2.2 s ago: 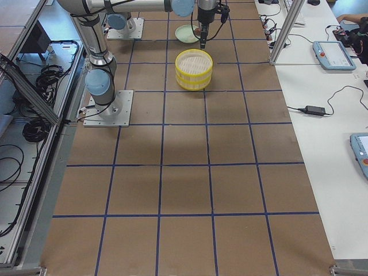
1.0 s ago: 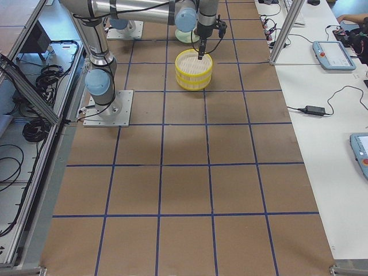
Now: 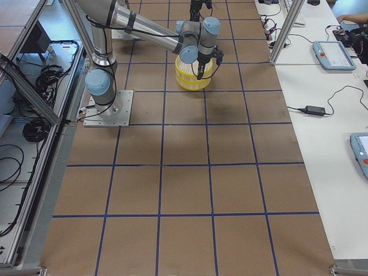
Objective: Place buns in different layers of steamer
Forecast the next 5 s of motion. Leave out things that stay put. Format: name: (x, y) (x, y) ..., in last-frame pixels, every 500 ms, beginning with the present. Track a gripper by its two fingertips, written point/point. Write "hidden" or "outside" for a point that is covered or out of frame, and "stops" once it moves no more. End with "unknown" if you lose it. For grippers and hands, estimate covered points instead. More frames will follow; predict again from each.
yellow steamer layer with pale liner: (194, 66) (196, 64) (198, 62) (200, 62) (200, 63) (201, 65) (200, 65) (200, 65) (200, 65) (200, 65) (202, 63)
robot's left gripper: (190, 21)/(193, 28) (189, 30)/(192, 37) (189, 34)/(192, 39) (191, 37)/(192, 39) (197, 31)/(197, 32) (197, 39)/(197, 39) (194, 58)/(195, 59) (193, 56)/(197, 60) (197, 50)/(202, 54) (205, 34)/(207, 41) (206, 23)/(205, 30)
robot's right gripper: (199, 73)/(198, 79) (197, 76)/(197, 77) (196, 70)/(196, 71) (199, 76)/(199, 77) (201, 81)/(201, 82) (199, 80)/(199, 81) stops

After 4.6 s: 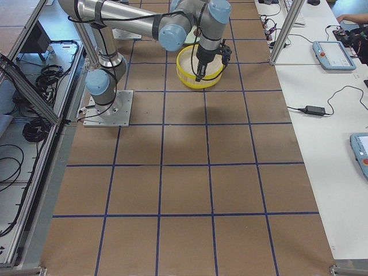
yellow steamer layer with pale liner: (200, 65) (203, 63) (206, 60) (205, 61) (202, 62) (199, 63) stops
robot's left gripper: (206, 30)/(207, 37) (205, 23)/(203, 31) (200, 25)/(198, 33) (199, 25)/(197, 33) (198, 28)/(196, 35) (198, 28)/(198, 30) (201, 22)/(201, 23) (202, 20)/(202, 20) (201, 23)/(202, 24) stops
robot's right gripper: (198, 79)/(198, 80) (198, 79)/(198, 80) (207, 71)/(207, 72) (204, 71)/(204, 72) (200, 70)/(200, 71) (201, 71)/(202, 72) (203, 72)/(203, 73) (202, 74)/(202, 75) stops

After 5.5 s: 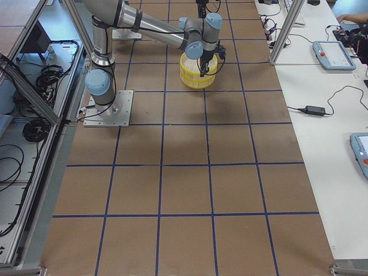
brown bun: hidden hidden hidden (201, 41) (202, 49) (203, 56) (203, 62) (201, 63) stops
robot's left gripper: (201, 25)/(201, 25) (200, 25)/(201, 25) (200, 26)/(200, 27) (200, 39)/(200, 39) (196, 47)/(200, 50) (195, 45)/(201, 50) (194, 44)/(199, 50) (205, 29)/(206, 35) (201, 6)/(201, 11) outside/(189, 0) outside
robot's right gripper: (201, 75)/(201, 76) (201, 75)/(201, 77) (203, 62)/(205, 72) (203, 42)/(204, 54) (198, 41)/(197, 53) (196, 41)/(195, 53) (195, 41)/(195, 53) (195, 41)/(195, 53) (195, 41)/(195, 53) stops

